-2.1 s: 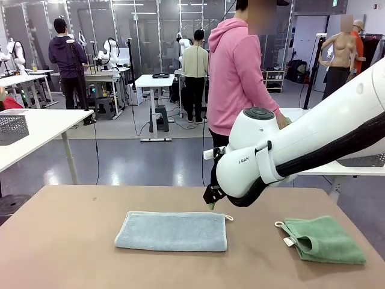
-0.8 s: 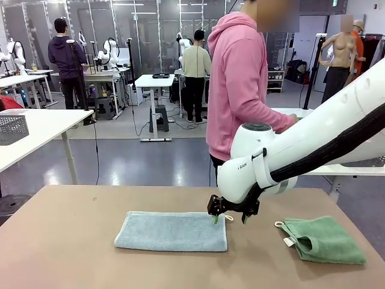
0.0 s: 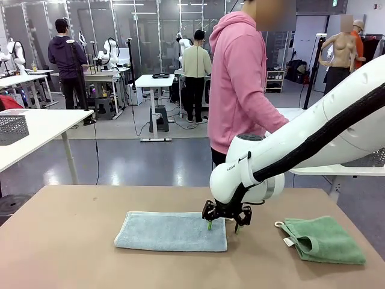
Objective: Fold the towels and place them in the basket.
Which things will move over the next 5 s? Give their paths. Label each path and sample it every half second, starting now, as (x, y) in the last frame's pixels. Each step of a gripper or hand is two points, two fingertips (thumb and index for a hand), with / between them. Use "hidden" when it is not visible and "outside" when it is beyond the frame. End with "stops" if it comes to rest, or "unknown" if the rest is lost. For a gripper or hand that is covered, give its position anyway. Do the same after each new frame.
light blue towel: (173, 231) (173, 231) (173, 231) (186, 231) (208, 231) (212, 231) (203, 232) (195, 233) stops
dark gray perforated basket: (363, 148) (363, 148) (362, 148) (359, 147) (355, 145) hidden hidden hidden hidden hidden hidden
robot's right gripper: (233, 233)/(212, 229) (228, 233)/(216, 231) (219, 232)/(215, 231) (218, 232)/(216, 231) (250, 221)/(248, 221) (236, 202)/(234, 202) (195, 213)/(193, 213) (181, 219)/(178, 219) (186, 215)/(163, 215) stops

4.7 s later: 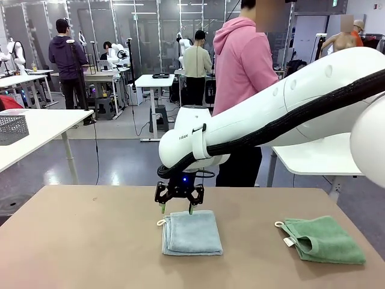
human hand on the left: outside outside outside (266, 168)/(260, 173) outside (246, 159)/(242, 163) (244, 156)/(239, 160) (227, 157)/(223, 161) (191, 160)/(188, 163) (161, 159)/(159, 163) (160, 158)/(158, 162)
human hand on the right: outside outside outside outside outside outside (259, 129)/(262, 134) (251, 134)/(254, 138) (238, 145)/(240, 149) (229, 154)/(230, 158) (228, 159)/(230, 163)
robot's right gripper: (189, 213)/(163, 212) (188, 214)/(162, 212) (188, 214)/(162, 212) (195, 203)/(169, 198) (222, 215)/(200, 203) (228, 230)/(210, 215) (220, 231)/(204, 216) (217, 233)/(201, 218) (205, 227)/(204, 226) (207, 228)/(202, 223) (203, 227)/(202, 226)

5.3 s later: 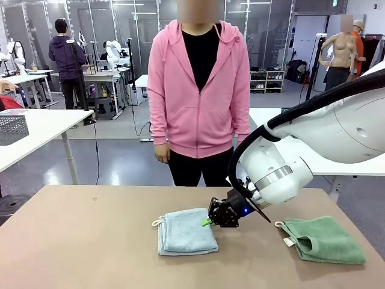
light blue towel: (187, 232) (189, 231) (224, 221) (271, 218) (296, 219) (309, 222) (313, 228) (313, 232) stops
human hand on the left: (168, 160)/(167, 163) (187, 162)/(185, 166) (197, 162)/(196, 166) (198, 163)/(196, 167) (189, 166)/(187, 170) (180, 170)/(178, 174) (173, 172)/(171, 176) (166, 175)/(164, 179) (162, 177)/(160, 181) (175, 178)/(172, 182) (188, 181)/(185, 185)
human hand on the right: (237, 158)/(239, 163) outside (254, 166)/(256, 170) (256, 167)/(258, 171) (248, 167)/(249, 171) (239, 167)/(241, 172) (233, 167)/(235, 172) (229, 167)/(230, 172) (229, 169)/(230, 173) (238, 177)/(240, 181) (251, 183)/(253, 187)
robot's right gripper: (204, 226)/(203, 225) (204, 224)/(204, 223) (230, 205)/(229, 205) (277, 198)/(276, 197) (307, 196)/(306, 196) (328, 209)/(327, 208) (343, 221)/(330, 221) (346, 218)/(329, 219) (350, 214)/(325, 216) stops

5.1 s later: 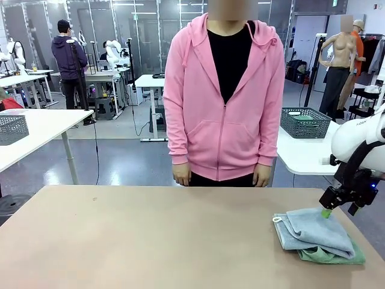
light blue towel: (313, 232) (313, 232) (313, 232) (313, 232) (315, 232) (319, 231) (303, 181) (287, 132) (292, 119) (304, 116) (303, 116)
green towel: (323, 241) (323, 241) (323, 241) (323, 241) (324, 241) (326, 242) (310, 188) (293, 135) (296, 123) (304, 122) (304, 122)
human hand on the left: (190, 181)/(188, 185) (192, 179)/(189, 184) (199, 180)/(196, 184) (199, 176)/(196, 181) (195, 171)/(192, 176) (194, 166)/(191, 170) (197, 175)/(194, 180) (201, 185)/(197, 190) (225, 173)/(220, 178) (254, 157)/(249, 160) (251, 163)/(244, 166)
human hand on the right: (254, 184)/(256, 188) (259, 187)/(261, 191) (268, 184)/(271, 188) (303, 195)/(309, 202) (337, 222)/(352, 233) (333, 234)/(363, 243) (311, 177)/(326, 184) (289, 120)/(289, 125) (290, 110)/(291, 113) (296, 112)/(302, 114) (294, 108)/(300, 107)
robot's right gripper: (350, 215)/(325, 216) (349, 202)/(325, 205) (362, 147)/(344, 154) outside outside stops

